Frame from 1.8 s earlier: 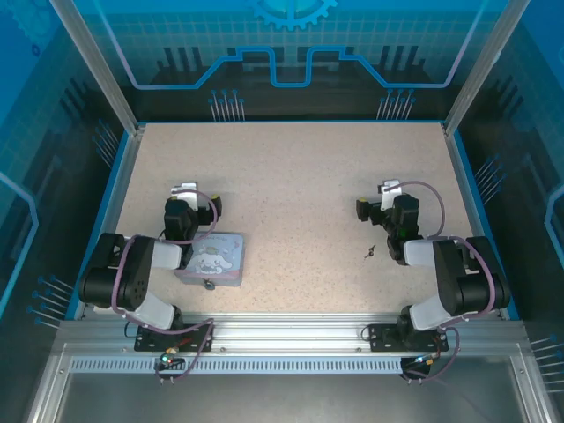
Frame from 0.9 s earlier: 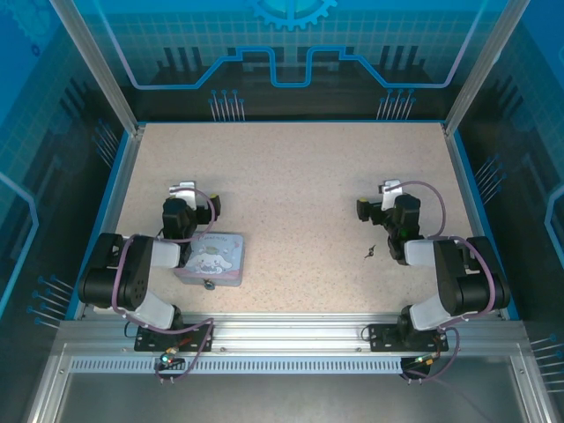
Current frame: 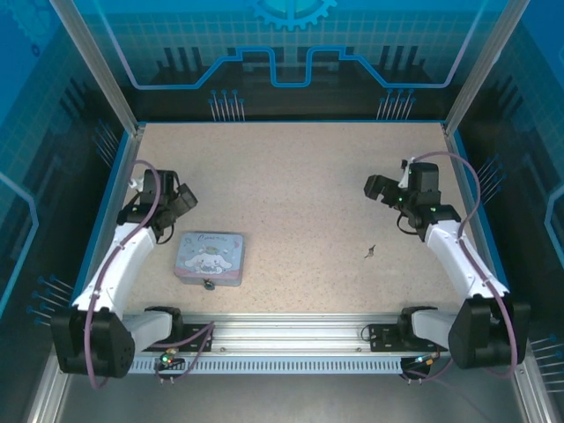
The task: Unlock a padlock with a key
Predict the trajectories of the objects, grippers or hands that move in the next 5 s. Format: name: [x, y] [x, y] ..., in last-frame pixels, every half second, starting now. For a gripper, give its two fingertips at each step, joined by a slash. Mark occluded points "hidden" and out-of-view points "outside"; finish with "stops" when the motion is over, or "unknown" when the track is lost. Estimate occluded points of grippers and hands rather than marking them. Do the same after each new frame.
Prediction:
blue and pink cartoon tin box: [210, 259] [210, 259] [217, 260] [234, 253] [251, 245] [269, 238] [282, 216] [285, 211] stops
small metal padlock: [209, 285] [209, 285] [211, 285] [229, 278] [248, 270] [266, 263] [282, 240] [286, 234] stops
robot's left gripper: [149, 213]/[178, 195] [150, 237]/[179, 218] [177, 251]/[205, 234] [229, 230]/[254, 213] [229, 230]/[255, 215] [237, 227]/[261, 212] [251, 206]/[273, 189] [242, 198]/[263, 182] [217, 188]/[239, 170] [240, 204]/[264, 189] [246, 207]/[270, 193]
robot's right gripper: [375, 181]/[403, 192] [320, 205]/[347, 209] [305, 207]/[333, 211] [296, 225]/[325, 230] [291, 242]/[312, 248] [290, 224]/[301, 229] [297, 191]/[313, 203] [315, 183]/[339, 201] [361, 232]/[380, 240] [368, 245]/[382, 250] [368, 248]/[376, 251]

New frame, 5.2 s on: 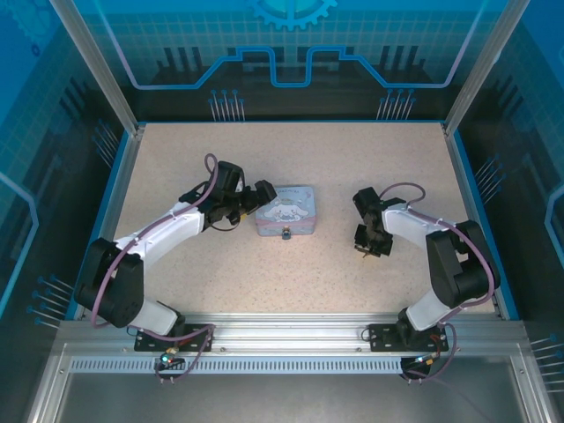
small metal keys on a ring: [368, 252] hidden hidden [309, 225] [300, 209] [291, 192] [287, 186] [284, 186] [285, 187] [289, 189] [289, 189]
robot's left gripper: [246, 207]/[270, 193] [240, 205]/[265, 190] [262, 203]/[279, 184] [271, 203]/[279, 182] [293, 204]/[299, 190] [287, 197]/[293, 181] [275, 192]/[278, 176] [283, 188]/[284, 173] [286, 178]/[286, 170] [286, 176]/[285, 172] [286, 181]/[285, 172]
robot's right gripper: [369, 249]/[373, 250] [355, 232]/[356, 232] [317, 218]/[317, 219] [319, 219]/[319, 220] [318, 206]/[318, 206] [292, 186]/[292, 187] [292, 181]/[292, 181] [289, 181]/[289, 181] [288, 186]/[288, 186] [293, 187]/[293, 187] [293, 187]/[293, 187]

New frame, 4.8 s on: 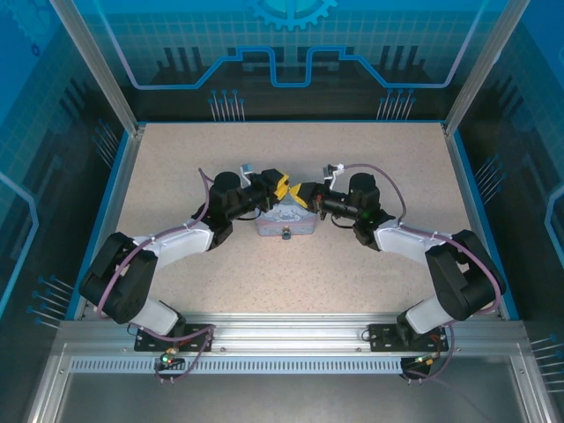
robot's left gripper: [286, 178]/[285, 171] [286, 186]/[286, 175] [290, 183]/[290, 173] [291, 181]/[291, 177] [291, 178]/[291, 178] [289, 189]/[290, 173] [288, 188]/[290, 172] [288, 181]/[288, 165] [288, 177]/[287, 162] [287, 185]/[286, 167] [286, 184]/[285, 166]

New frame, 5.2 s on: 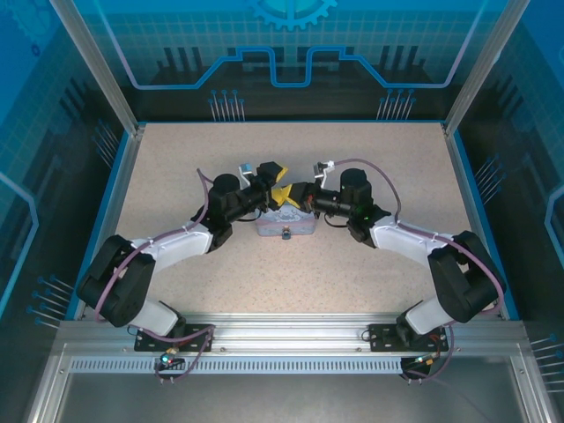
robot's left gripper: [285, 182]/[284, 164] [283, 180]/[282, 165] [282, 178]/[281, 170] [280, 175]/[280, 174] [279, 175]/[279, 175] [279, 176]/[279, 175] [277, 173]/[277, 172] [277, 173]/[277, 173] [277, 173]/[278, 173] [277, 174]/[278, 172] [264, 176]/[270, 164]
robot's right gripper: [284, 188]/[284, 189] [285, 189]/[285, 189] [285, 188]/[285, 188] [286, 187]/[286, 187] [289, 187]/[292, 194] [298, 187]/[302, 196] [286, 192]/[289, 197] [290, 187]/[292, 192] [285, 185]/[287, 189] [284, 184]/[284, 184] [288, 187]/[288, 188]

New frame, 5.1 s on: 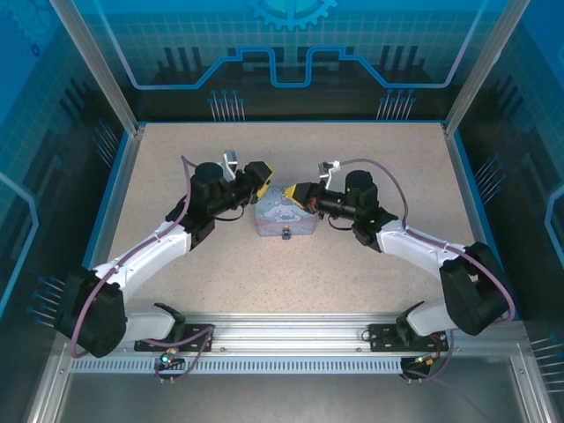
robot's left gripper: [265, 176]/[270, 165] [272, 177]/[275, 170] [277, 180]/[279, 176] [278, 181]/[279, 178] [277, 184]/[280, 178] [278, 187]/[281, 178] [279, 183]/[280, 182] [280, 183]/[280, 183] [278, 183]/[278, 183] [277, 182]/[277, 181] [276, 177]/[277, 177]
robot's right gripper: [288, 188]/[288, 188] [289, 188]/[289, 188] [289, 188]/[289, 188] [289, 188]/[289, 188] [290, 189]/[290, 190] [291, 188]/[291, 188] [291, 187]/[291, 187] [300, 183]/[305, 196] [310, 184]/[315, 192] [293, 173]/[297, 179] [288, 177]/[291, 184]

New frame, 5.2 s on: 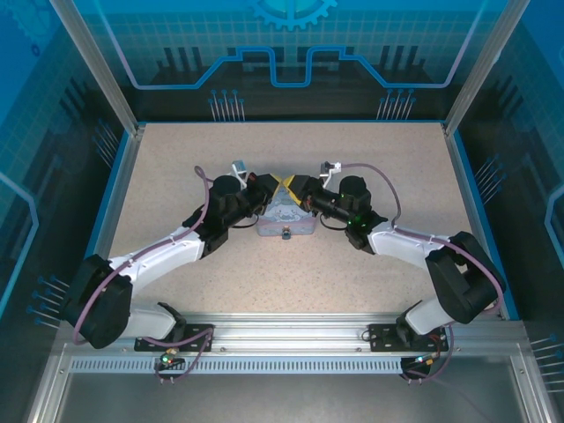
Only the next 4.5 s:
small metal keys on a ring: [283, 184] [282, 185] [283, 185] [282, 186] [281, 187] [281, 188] [281, 189] [281, 189] [297, 194] [312, 199]
robot's left gripper: [276, 176]/[276, 176] [276, 176]/[276, 176] [275, 176]/[275, 175] [274, 177]/[274, 177] [272, 180]/[272, 180] [272, 182]/[272, 181] [272, 182]/[272, 182] [272, 182]/[272, 181] [240, 178]/[254, 157] [254, 228]/[277, 223]
robot's right gripper: [287, 178]/[289, 183] [287, 178]/[287, 181] [287, 180]/[288, 182] [287, 181]/[287, 183] [287, 182]/[288, 183] [287, 183]/[287, 184] [286, 184]/[286, 185] [286, 184]/[286, 184] [302, 186]/[302, 186] [326, 194]/[326, 194]

